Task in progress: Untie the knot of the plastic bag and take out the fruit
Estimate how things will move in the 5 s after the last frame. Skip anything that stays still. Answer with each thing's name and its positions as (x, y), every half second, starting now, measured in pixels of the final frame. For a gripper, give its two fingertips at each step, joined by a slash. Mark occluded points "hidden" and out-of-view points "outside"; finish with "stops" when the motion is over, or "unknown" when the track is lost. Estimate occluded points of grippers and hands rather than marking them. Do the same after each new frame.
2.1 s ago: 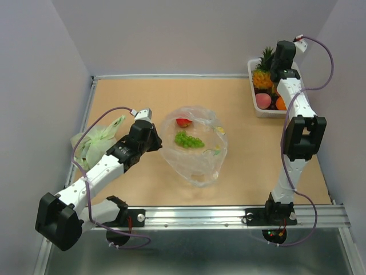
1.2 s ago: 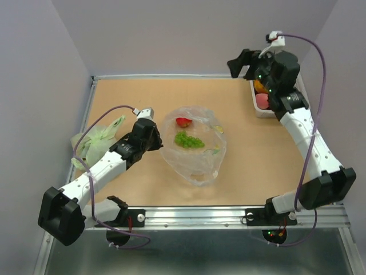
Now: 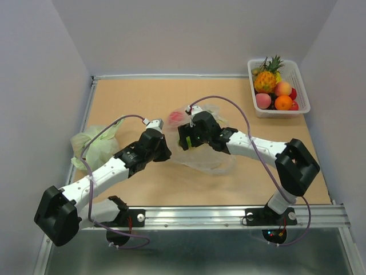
clear plastic bag: (200, 140) (198, 140) (198, 142) (195, 142) (193, 145) (193, 146) (193, 146) (192, 146) (188, 146) (179, 144) (172, 142)
green grape bunch: (189, 142) (189, 143) (189, 143) (187, 140) (184, 121) (209, 84) (249, 57) hidden hidden hidden (283, 75)
red apple: (177, 118) (178, 118) (179, 117) (182, 115) (185, 116) (184, 119) (183, 119) (182, 120) (179, 124) (173, 131) (168, 137)
robot's left gripper: (170, 153)/(170, 153) (170, 154)/(170, 154) (166, 151)/(166, 151) (161, 143)/(161, 143) (159, 139)/(159, 139) (157, 143)/(157, 143) (157, 143)/(157, 143) (156, 142)/(156, 142) (154, 141)/(154, 141) (163, 101)/(163, 101) (170, 136)/(170, 136)
robot's right gripper: (180, 143)/(194, 136) (182, 147)/(193, 142) (191, 144)/(191, 144) (189, 144)/(189, 144) (187, 128)/(187, 128) (204, 81)/(204, 81) (272, 68)/(272, 68) (287, 62)/(289, 63) (273, 63)/(291, 69) (219, 93)/(236, 88) (198, 124)/(209, 113)

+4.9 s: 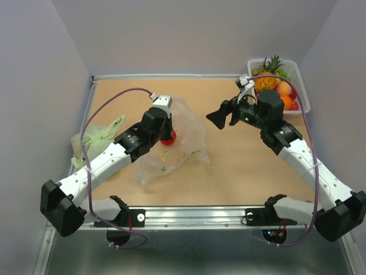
clear plastic bag: (172, 142) (170, 142) (168, 142) (171, 148) (165, 151) (160, 152) (163, 155) (166, 156) (172, 149) (177, 150) (178, 149)
red apple: (168, 137) (168, 137) (168, 136) (161, 145) (160, 146) (157, 146) (162, 147) (169, 144) (172, 143) (170, 142) (168, 142)
robot's left gripper: (172, 128)/(172, 128) (167, 129)/(167, 129) (174, 127)/(174, 127) (179, 129)/(179, 129) (159, 147)/(159, 147) (142, 147)/(150, 144) (139, 153)/(155, 146) (158, 146)/(158, 146) (163, 129)/(163, 129) (170, 135)/(170, 135) (165, 137)/(165, 137)
robot's right gripper: (206, 116)/(218, 106) (171, 154)/(178, 143) (172, 150)/(183, 142) (168, 146)/(181, 139) (163, 148)/(174, 142) (168, 158)/(180, 151) (172, 166)/(184, 158) (174, 160)/(187, 152) (180, 150)/(196, 142) (166, 148)/(180, 140) (158, 150)/(172, 142)

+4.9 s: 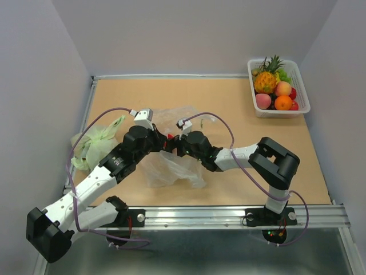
clear plastic bag: (178, 148) (177, 151) (175, 150) (179, 153) (184, 157) (183, 157) (178, 155) (179, 155) (179, 154) stops
red apple: (168, 142) hidden (154, 154) (169, 146) (179, 138) hidden hidden hidden (161, 146) (160, 145) (172, 141)
robot's left gripper: (166, 137)/(166, 137) (174, 144)/(174, 144) (168, 138)/(168, 138) (184, 123)/(184, 123) (183, 142)/(183, 142) (186, 144)/(186, 144) (185, 147)/(185, 147) (179, 143)/(181, 144) (150, 132)/(168, 127) (147, 144)/(160, 139) (165, 126)/(165, 126)
robot's right gripper: (160, 150)/(174, 142) (162, 146)/(166, 144) (166, 143)/(168, 141) (172, 147)/(186, 139) (173, 154)/(187, 144) (166, 148)/(181, 138) (161, 155)/(171, 147) (160, 154)/(172, 144) (173, 158)/(186, 149) (175, 161)/(188, 152) (182, 157)/(196, 149)

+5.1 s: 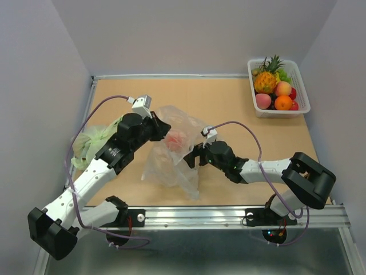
clear plastic bag: (177, 151) (182, 157) (184, 158) (186, 157) (188, 157) (183, 149) (180, 142) stops
red apple: (176, 140) (186, 144) (190, 145) (190, 147) hidden hidden (212, 127) hidden hidden hidden (291, 78)
robot's left gripper: (169, 125)/(169, 125) (169, 142)/(169, 142) (171, 142)/(171, 142) (173, 144)/(173, 144) (175, 146)/(175, 146) (163, 135)/(163, 135) (160, 129)/(160, 129) (158, 131)/(158, 131) (160, 130)/(160, 130) (161, 131)/(161, 131) (163, 130)/(163, 130)
robot's right gripper: (183, 156)/(198, 149) (186, 159)/(200, 151) (183, 154)/(198, 148) (180, 145)/(196, 142) (179, 143)/(194, 141) (186, 142)/(201, 137) (215, 118)/(232, 115) (273, 77)/(291, 84) (286, 59)/(297, 70) (290, 62)/(301, 76) (289, 59)/(302, 73)

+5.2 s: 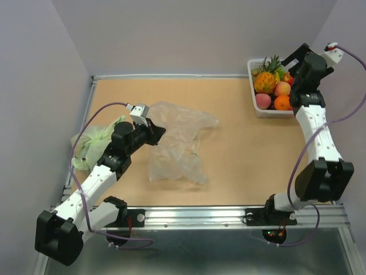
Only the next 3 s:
clear plastic bag: (179, 142) (192, 159) (194, 162) stops
robot's left gripper: (165, 129)/(165, 129) (176, 137)/(179, 139) (141, 125)/(158, 124) (74, 142)/(91, 130) (63, 157)/(77, 144) (60, 159)/(74, 145) unknown
robot's right gripper: (293, 55)/(310, 69) (296, 94)/(320, 100) (293, 124)/(319, 127) (308, 140)/(336, 142) (308, 142)/(336, 145) (305, 141)/(333, 143) unknown

